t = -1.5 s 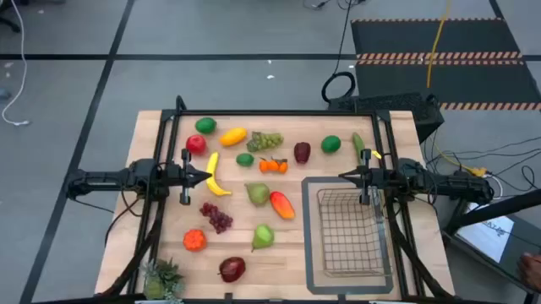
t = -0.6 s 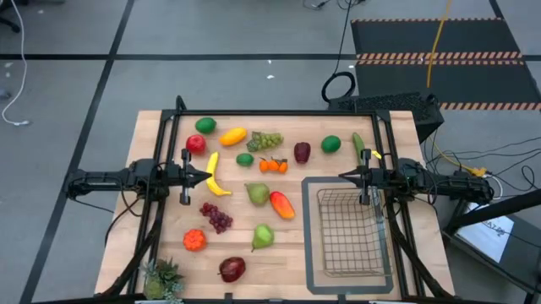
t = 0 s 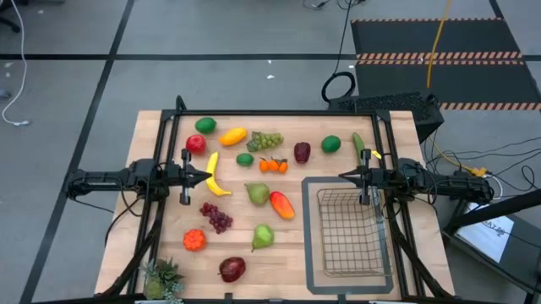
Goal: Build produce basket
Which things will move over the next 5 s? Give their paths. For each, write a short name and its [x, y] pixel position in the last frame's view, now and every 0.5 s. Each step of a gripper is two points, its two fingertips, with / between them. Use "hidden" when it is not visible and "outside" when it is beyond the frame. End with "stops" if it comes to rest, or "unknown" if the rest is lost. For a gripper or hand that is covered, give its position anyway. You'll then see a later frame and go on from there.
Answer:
robot's left gripper: [213, 177]/[213, 177] [213, 177]/[213, 177] [213, 177]/[213, 177] [213, 177]/[213, 177] [213, 176]/[213, 177] [213, 177]/[213, 177] [213, 177]/[213, 177] [213, 176]/[213, 177] [213, 176]/[213, 177] [208, 171]/[208, 171] [193, 150]/[193, 151]

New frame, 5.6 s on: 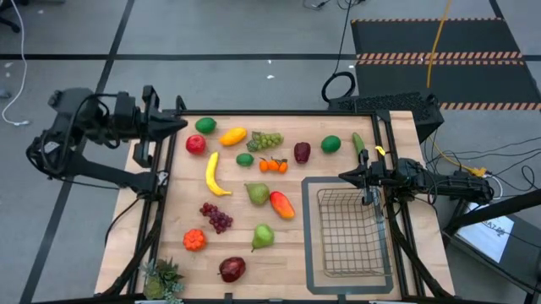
robot's left gripper: [193, 123]/[193, 123] [199, 120]/[199, 120] [200, 120]/[200, 120] [203, 119]/[203, 119] [203, 119]/[203, 120] [207, 121]/[207, 121] [227, 123]/[227, 123] [233, 121]/[233, 121] [203, 124]/[206, 125] [189, 131]/[202, 133] [179, 140]/[201, 144]
robot's right gripper: [337, 178]/[337, 178] [338, 177]/[338, 177] [349, 157]/[349, 157] [357, 135]/[357, 135] [339, 128]/[339, 128] [331, 130]/[331, 130] [334, 129]/[334, 129] [333, 134]/[333, 134] [333, 114]/[333, 114] [326, 111]/[326, 111] [324, 114]/[324, 114]

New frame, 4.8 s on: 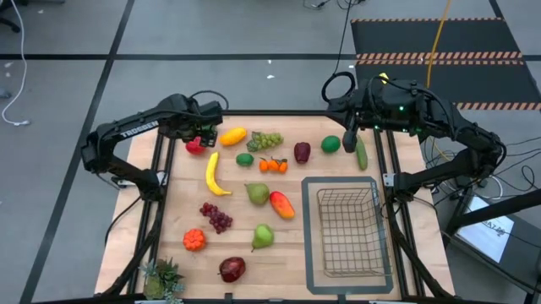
red apple: [195, 144] [195, 144] [195, 144] [196, 144] [197, 144] [197, 144] [206, 139] [218, 121] [229, 101] [241, 92] [256, 96]
robot's left gripper: [180, 138]/[200, 142] [182, 140]/[203, 144] [183, 140]/[203, 144] [186, 143]/[205, 146] [188, 143]/[207, 146] [188, 143]/[205, 146] [197, 139]/[214, 142] [209, 122]/[225, 122] [223, 100]/[233, 98] [234, 89]/[237, 87] [240, 89]/[238, 87]
robot's right gripper: [324, 114]/[324, 114] [322, 114]/[322, 114] [318, 120]/[318, 120] [317, 122]/[317, 122] [317, 121]/[317, 121] [317, 121]/[317, 121] [318, 121]/[318, 121] [316, 124]/[316, 124] [305, 115]/[305, 115] [304, 102]/[306, 97] [305, 103]/[310, 90]

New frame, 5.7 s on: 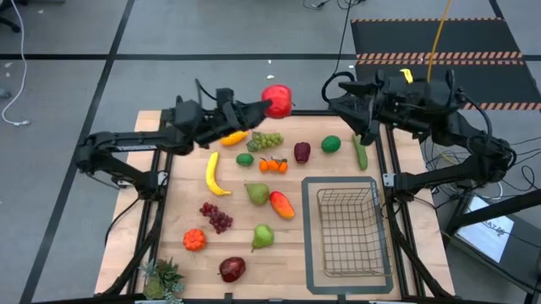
red apple: [276, 101] [282, 110] [287, 118] [291, 125] [291, 128] [291, 128] [295, 129] [321, 129] [339, 145] [351, 165] [352, 189]
robot's left gripper: [277, 106]/[273, 102] [290, 127]/[288, 122] [288, 122]/[287, 119] [289, 129]/[288, 128] [289, 131]/[289, 130] [289, 131]/[289, 130] [288, 131]/[288, 132] [275, 124]/[279, 125] [275, 129]/[279, 131] [276, 144]/[279, 146] [277, 164]/[280, 170]
robot's right gripper: [333, 109]/[338, 87] [331, 134]/[333, 110] [315, 142]/[318, 122] [306, 134]/[309, 122] [305, 136]/[306, 129] [304, 133]/[304, 133] [309, 132]/[309, 132] [335, 132]/[335, 132] [355, 146]/[354, 145] [364, 166]/[364, 165] [367, 182]/[367, 181]

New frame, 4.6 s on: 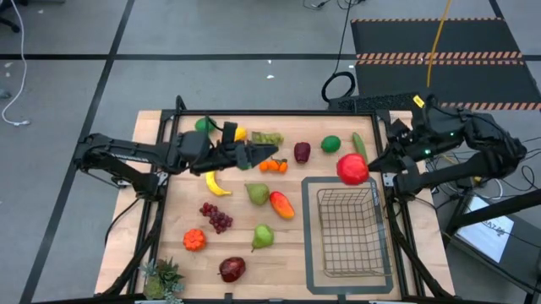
red apple: [353, 170] [351, 194] [347, 214] [339, 213] [334, 220] [332, 215] stops
robot's left gripper: [276, 147]/[279, 149] [276, 168]/[281, 173] [277, 199]/[283, 209] [276, 205]/[283, 216] [276, 202]/[284, 214] [276, 201]/[284, 213] [279, 200]/[286, 210] [272, 224]/[276, 237] [247, 259]/[253, 275] [214, 264]/[228, 277] [188, 253]/[206, 265]
robot's right gripper: [366, 170]/[366, 170] [365, 186]/[365, 186] [360, 215]/[361, 214] [350, 210]/[350, 209] [342, 222]/[342, 221] [339, 215]/[340, 215] [332, 216]/[338, 211] [337, 216]/[341, 212] [332, 212]/[332, 208] [332, 212]/[333, 206] [331, 209]/[332, 203]

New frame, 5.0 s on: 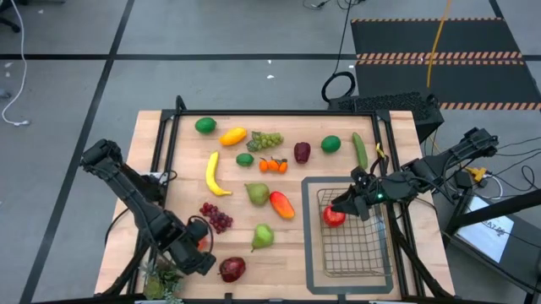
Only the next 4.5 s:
small orange pumpkin: [194, 240] hidden hidden hidden [197, 242] [228, 239] [264, 195] [280, 139] [279, 131] [277, 122]
robot's left gripper: [188, 253]/[206, 265] [184, 240]/[205, 249] [182, 235]/[203, 243] [183, 235]/[204, 243] [191, 237]/[208, 244] [223, 239]/[239, 244] [260, 189]/[273, 194] [274, 127]/[285, 135] [272, 117]/[283, 132] [272, 113]/[282, 134]
robot's right gripper: [331, 209]/[332, 203] [331, 211]/[332, 206] [333, 218]/[334, 212] [335, 220]/[335, 214] [334, 219]/[334, 214] [338, 192]/[332, 190] [326, 167]/[324, 162] [318, 141]/[318, 146] [312, 112]/[312, 119] [301, 106]/[306, 111]

